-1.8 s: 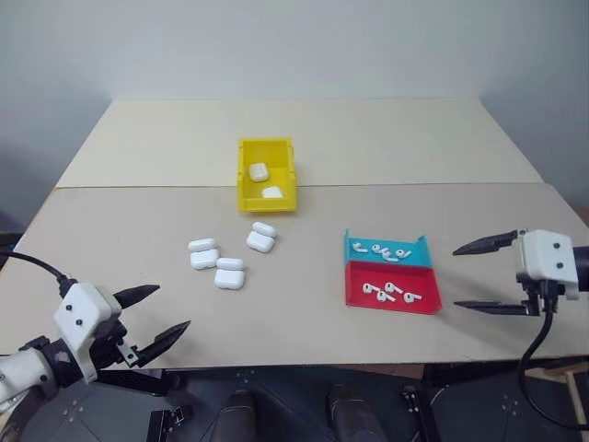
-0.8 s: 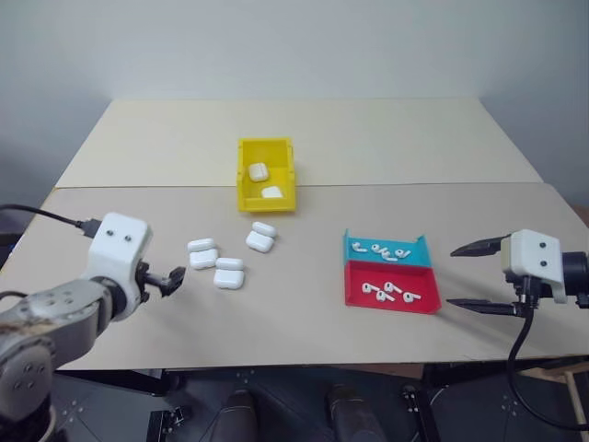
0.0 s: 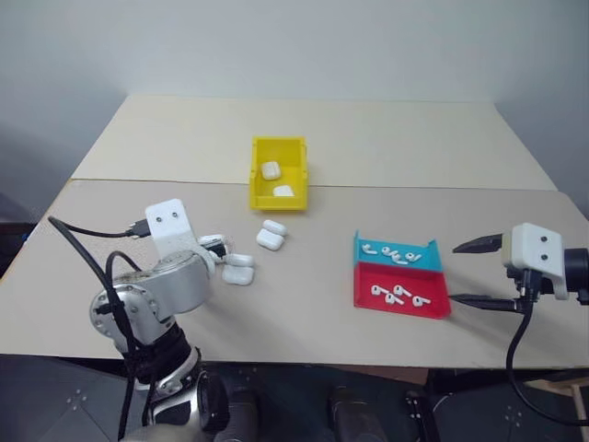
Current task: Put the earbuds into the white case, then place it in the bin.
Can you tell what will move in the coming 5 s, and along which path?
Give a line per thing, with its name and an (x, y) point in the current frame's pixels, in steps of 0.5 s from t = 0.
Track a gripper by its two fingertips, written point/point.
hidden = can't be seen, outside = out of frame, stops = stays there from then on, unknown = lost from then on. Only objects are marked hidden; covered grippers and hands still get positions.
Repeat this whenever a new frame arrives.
white earbud case: (214, 249) (220, 247) (220, 247) (219, 247) (220, 246) (228, 246) (255, 244) (283, 242) (304, 257) (308, 276) (309, 276)
left gripper: (181, 251)/(223, 246) (187, 254)/(227, 251) (190, 253)/(229, 250) (197, 251)/(234, 247) (204, 251)/(238, 246) (215, 251)/(243, 248) (243, 243)/(271, 251) (272, 235)/(298, 254) (294, 244)/(320, 274) (299, 259)/(326, 294) (300, 259)/(328, 294)
right gripper: (452, 251)/(448, 296) (451, 258)/(446, 301) (454, 259)/(447, 302) (455, 260)/(447, 303) (455, 262)/(446, 304) (454, 262)/(444, 305) (449, 259)/(443, 305) (444, 257)/(442, 306) (437, 265)/(437, 311) (428, 280)/(430, 313) (423, 288)/(425, 311)

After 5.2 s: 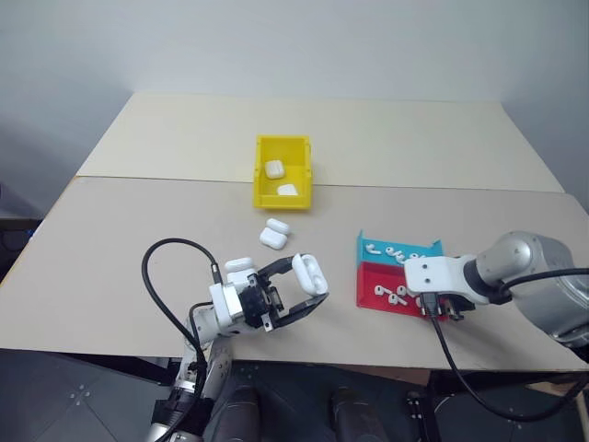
white earbud case: (310, 275) (310, 276) (311, 276) (313, 273) (324, 255) (326, 247) (329, 249) (329, 251) (313, 262) (294, 277) (299, 274)
white earbud: (424, 302) (424, 302) (423, 301) (422, 280) (418, 178) (352, 202) (337, 225) (332, 235) (315, 250) (294, 265) (299, 262)
left gripper: (301, 259)/(329, 293) (301, 260)/(329, 294) (301, 260)/(329, 293) (304, 256)/(332, 291) (315, 239)/(347, 280) (317, 233)/(348, 275) (318, 234)/(351, 279) (318, 236)/(350, 281) (304, 248)/(333, 288) (286, 262)/(311, 297) (291, 260)/(318, 294)
right gripper: (421, 291)/(423, 311) (421, 293)/(422, 309) (421, 296)/(421, 306) (419, 275)/(419, 285) (412, 171)/(409, 186) (346, 190)/(346, 211) (330, 213)/(330, 234) (328, 217)/(330, 243) (361, 223)/(362, 246) (403, 229)/(404, 246) (405, 244)/(408, 259)

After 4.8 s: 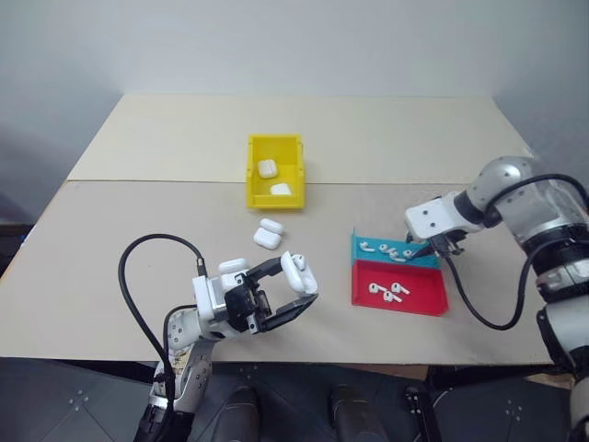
white earbud case: (299, 274) (300, 274) (298, 276) (301, 275) (302, 276) (317, 256) (333, 239) (345, 232) stops
white earbud: (299, 262) (300, 262) (298, 264) (301, 263) (302, 264) (317, 244) (335, 227) (349, 220) stops
white earbud: (410, 254) (410, 254) (410, 254) (409, 254) (408, 253) (421, 207) (422, 187) (397, 207) (371, 226) (363, 234) (355, 238)
left gripper: (291, 260)/(318, 294) (291, 260)/(318, 294) (289, 262)/(317, 296) (292, 261)/(318, 295) (294, 262)/(320, 296) (308, 241)/(336, 277) (324, 225)/(353, 264) (336, 218)/(365, 262) stops
right gripper: (405, 241)/(408, 259) (405, 248)/(410, 261) (405, 249)/(409, 260) (405, 250)/(408, 259) (405, 250)/(408, 258) (419, 202)/(416, 212) (419, 180)/(413, 194) (394, 196)/(387, 215) (369, 215)/(362, 235) (362, 224)/(355, 243) (372, 225)/(364, 250)

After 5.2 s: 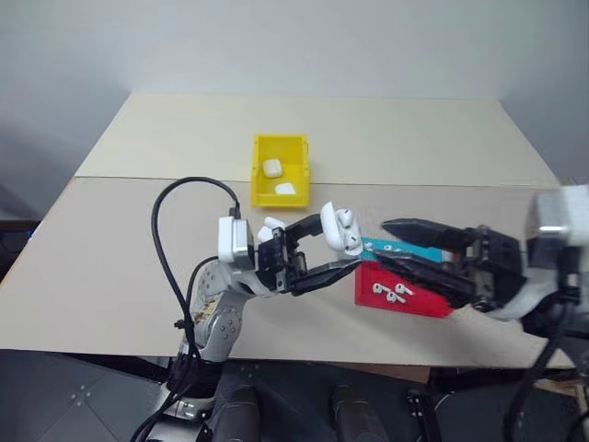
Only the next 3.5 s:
white earbud case: (341, 230) (360, 227) (372, 222) (359, 220) (279, 95) hidden (274, 180) (268, 182)
white earbud: (344, 217) (364, 218) hidden hidden hidden hidden hidden hidden
white earbud: (352, 239) (367, 237) hidden hidden hidden hidden hidden hidden
left gripper: (331, 217)/(362, 261) (355, 212)/(371, 252) (366, 205)/(385, 247) (354, 201)/(371, 241) (264, 93)/(294, 99) (260, 125)/(299, 123) (237, 153)/(272, 166) (205, 217)/(220, 259)
right gripper: (381, 225)/(373, 253) (370, 180)/(368, 185) (339, 224)/(337, 228) (353, 204)/(352, 210) (414, 179)/(412, 183) (413, 192)/(412, 196) (441, 213)/(440, 217) (488, 244)/(487, 249)

